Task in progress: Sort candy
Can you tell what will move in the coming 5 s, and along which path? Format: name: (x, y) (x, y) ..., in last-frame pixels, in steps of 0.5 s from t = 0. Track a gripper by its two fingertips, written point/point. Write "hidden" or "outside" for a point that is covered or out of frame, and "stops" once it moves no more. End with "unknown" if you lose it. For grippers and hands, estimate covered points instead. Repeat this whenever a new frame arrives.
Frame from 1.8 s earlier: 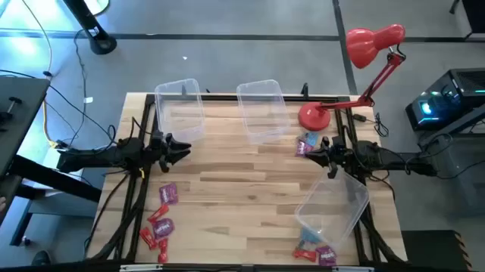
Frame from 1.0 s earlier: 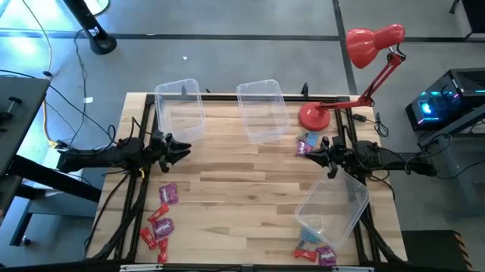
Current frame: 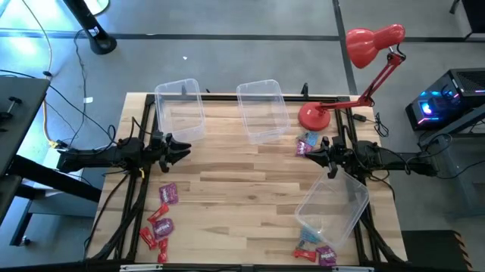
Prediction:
robot's left gripper: (191, 146)/(190, 152) (191, 146)/(190, 152) (191, 146)/(190, 152) (191, 146)/(190, 152) (191, 146)/(190, 152) (191, 146)/(190, 152) (191, 146)/(190, 152) (191, 146)/(190, 152) (191, 146)/(190, 152) (190, 144)/(188, 148) (171, 116)/(166, 119)

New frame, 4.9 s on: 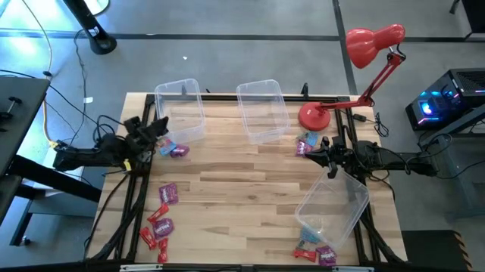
purple candy packet: (179, 151) (179, 151) (179, 151) (179, 151) hidden (179, 151) (179, 151) hidden hidden hidden (192, 117)
robot's left gripper: (168, 118)/(163, 120) (202, 111)/(203, 113) (230, 107)/(231, 112) (223, 128)/(219, 137) (202, 159)/(201, 167) (182, 168)/(187, 176) (173, 167)/(177, 174) (174, 153)/(181, 164) (175, 151)/(183, 160) (182, 164)/(182, 164) (200, 148)/(200, 148)
robot's right gripper: (305, 155)/(305, 155) (305, 155)/(305, 155) (332, 121)/(332, 121) (343, 112)/(343, 112) (288, 116)/(288, 116) (283, 124)/(283, 124) (284, 119)/(284, 119) (284, 116)/(284, 116) stops

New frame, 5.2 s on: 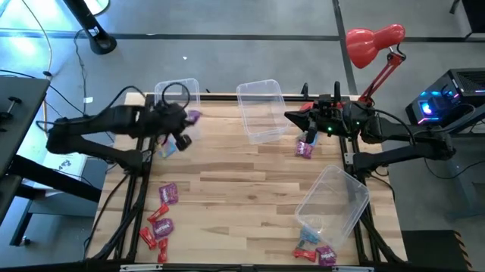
purple candy packet: (168, 194) (168, 194) hidden hidden hidden hidden (195, 174) (182, 116) (182, 124) (183, 129) (183, 129)
robot's left gripper: (188, 121)/(188, 121) (174, 115)/(179, 121) (184, 147)/(190, 154) (169, 179)/(175, 188) (166, 192)/(173, 200) (164, 193)/(170, 198) (196, 174)/(197, 175) (178, 115)/(180, 117) (185, 127)/(192, 133) (173, 188)/(180, 195) (161, 222)/(167, 231)

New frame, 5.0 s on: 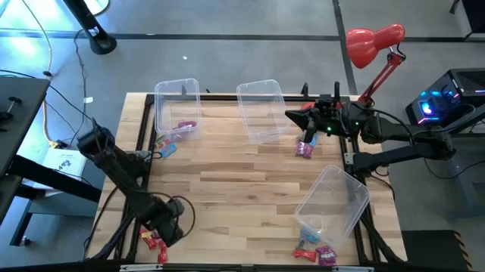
purple candy packet: (163, 227) hidden hidden hidden hidden (179, 117) stops
purple candy packet: (304, 150) (304, 150) (304, 150) (304, 150) (304, 150) (304, 150) (304, 150) hidden hidden (300, 162) (282, 141)
robot's left gripper: (161, 222)/(167, 231) (157, 226)/(164, 234) (167, 220)/(168, 221) (193, 159)/(194, 159) (182, 110)/(183, 111) (183, 105)/(189, 110) (199, 86)/(204, 91) (205, 89)/(209, 94) (205, 89)/(209, 93) (207, 91)/(210, 96) (225, 99)/(229, 105)
robot's right gripper: (285, 113)/(285, 113) (285, 113)/(285, 113) (285, 114)/(285, 114) (286, 113)/(286, 113) (286, 112)/(286, 112) (286, 110)/(286, 110) (286, 134)/(290, 128) (302, 154)/(310, 149) (302, 155)/(310, 152) (305, 163)/(306, 162) (281, 151)/(281, 151)

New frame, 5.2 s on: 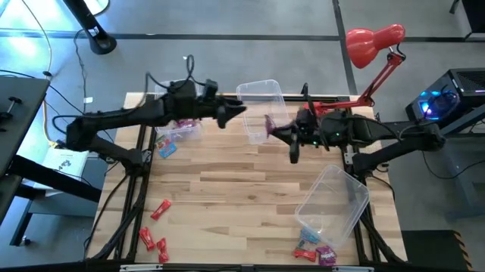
purple candy packet: (270, 126) (261, 133) (252, 140) (244, 143) (240, 140) (201, 113) (189, 117) (183, 121) stops
robot's left gripper: (244, 103)/(247, 107) (253, 113)/(249, 116) (250, 128)/(242, 137) (249, 135)/(240, 144) (240, 140)/(239, 140) (204, 109)/(204, 109) (173, 112)/(177, 115) (189, 108)/(197, 114) (206, 102)/(212, 109) (212, 109)/(217, 118) (213, 109)/(217, 117)
robot's right gripper: (270, 132)/(270, 132) (253, 147)/(253, 147) (251, 148)/(251, 148) (246, 149)/(246, 149) (247, 146)/(244, 140) (270, 128)/(268, 119) (268, 120)/(269, 112) (274, 149)/(270, 142) (291, 221)/(293, 215) outside (343, 255)/(351, 249)

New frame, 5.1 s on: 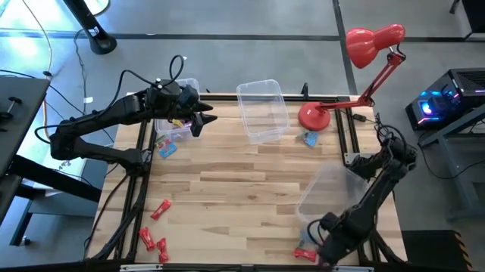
purple candy packet: (327, 256) (327, 256) hidden hidden hidden hidden hidden (251, 139) (251, 132) (245, 126) (240, 119)
clear plastic bin: (332, 199) (323, 183) stops
robot's left gripper: (213, 109)/(217, 117) (213, 109)/(217, 117) (213, 108)/(217, 116) (213, 108)/(218, 116) (215, 94)/(218, 104) (208, 88)/(211, 99) (226, 110)/(224, 120) (242, 118)/(235, 124) (254, 131)/(245, 135) (249, 131)/(248, 131) (235, 112)/(235, 113)
robot's right gripper: (343, 245)/(350, 240) (325, 244)/(330, 239) (318, 263)/(328, 256) (319, 262)/(329, 255) (332, 252)/(332, 252) (324, 237)/(324, 237) (261, 164)/(261, 164) (256, 142)/(256, 142) (254, 134)/(254, 134) (251, 134)/(250, 129) (263, 119)/(262, 107)

